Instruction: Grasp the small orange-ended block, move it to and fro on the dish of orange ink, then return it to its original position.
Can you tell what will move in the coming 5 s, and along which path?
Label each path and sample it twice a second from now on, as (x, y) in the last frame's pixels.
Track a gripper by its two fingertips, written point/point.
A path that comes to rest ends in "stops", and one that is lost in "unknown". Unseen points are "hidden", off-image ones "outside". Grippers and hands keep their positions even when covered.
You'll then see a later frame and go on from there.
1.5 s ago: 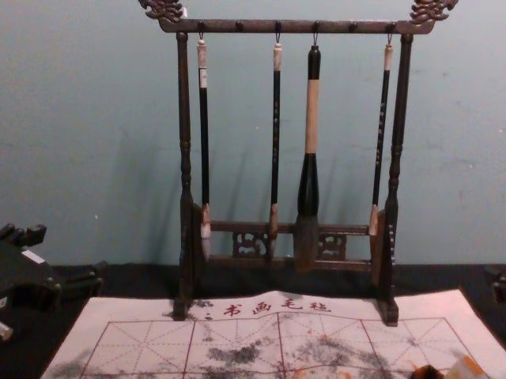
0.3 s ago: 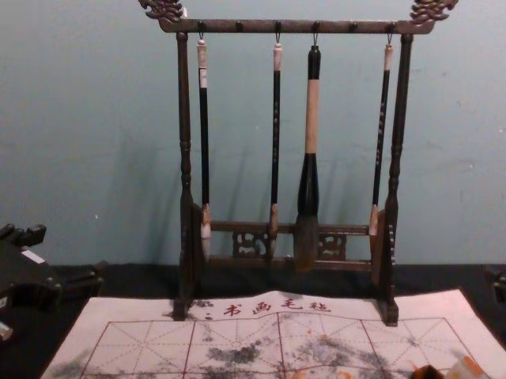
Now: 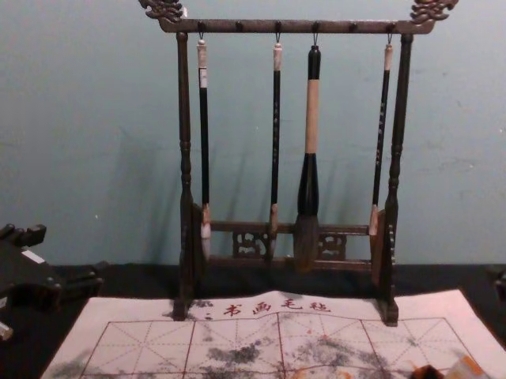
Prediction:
robot's right gripper: (495, 270)/outside (503, 249)/outside (491, 305)/outside (468, 361)/outside outside/(492, 348) outside/(490, 350) outside/(490, 351) (458, 377)/(480, 357) (472, 370)/(477, 365) (472, 370)/(477, 365) (475, 355)/(480, 351)

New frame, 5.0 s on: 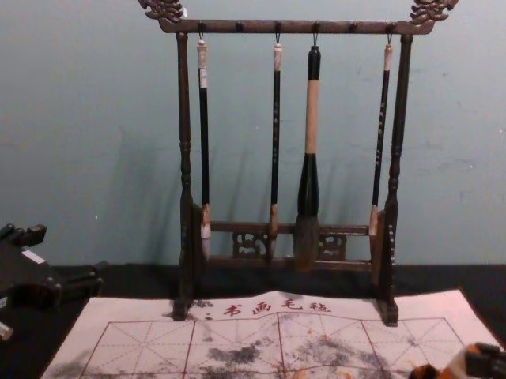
small orange-ended block: (459, 367) (433, 343) (408, 319) (383, 295) (342, 349) (338, 371) (327, 376) (315, 374) (312, 368) (330, 370) hidden
robot's right gripper: (475, 355)/(480, 351) (487, 316)/(491, 312) (472, 249)/(477, 246) (402, 277)/(406, 271) (360, 328)/(363, 321) (346, 372)/(348, 363) outside/(332, 377) outside/(317, 375) (318, 364)/(320, 356) (339, 368)/(341, 359) outside

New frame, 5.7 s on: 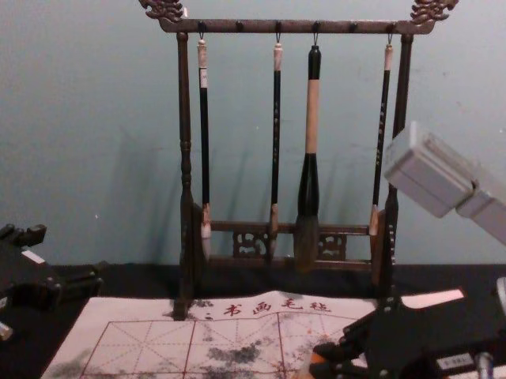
small orange-ended block: (311, 370) (338, 373) hidden hidden (327, 369) (320, 370) (317, 372) (326, 373) (324, 370) (342, 351) (391, 335)
robot's right gripper: (318, 369)/(320, 361) outside/(344, 371) outside (318, 370)/(320, 361) (348, 377)/(349, 369) outside (324, 369)/(325, 360) (338, 377)/(339, 369) (326, 375)/(327, 365) (349, 345)/(350, 337) (417, 293)/(419, 285)

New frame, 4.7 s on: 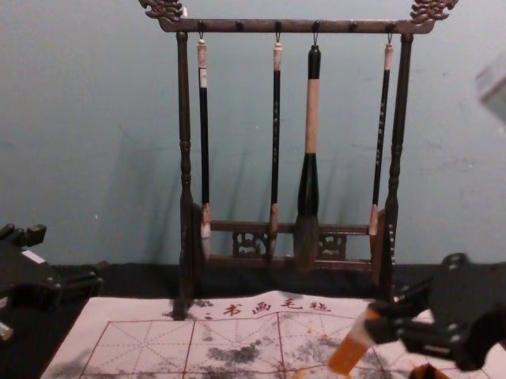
small orange-ended block: (356, 340) (414, 332) (462, 330) (464, 353) (463, 363) (456, 367) (450, 369) stops
robot's right gripper: (376, 320)/(378, 312) (445, 287)/(448, 280) (486, 314)/(488, 307) (486, 337)/(488, 330) (476, 352)/(478, 344) (465, 365)/(467, 358) (456, 368)/(458, 360) (456, 366)/(458, 358) (456, 366)/(458, 358) outside/(457, 345) outside/(462, 333)

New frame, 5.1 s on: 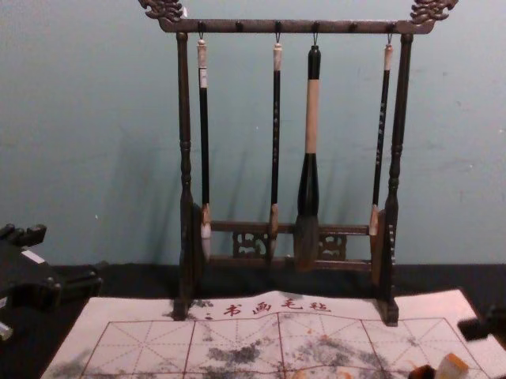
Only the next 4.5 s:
robot's right gripper: outside/(463, 326) (441, 232)/(493, 194) outside outside stops

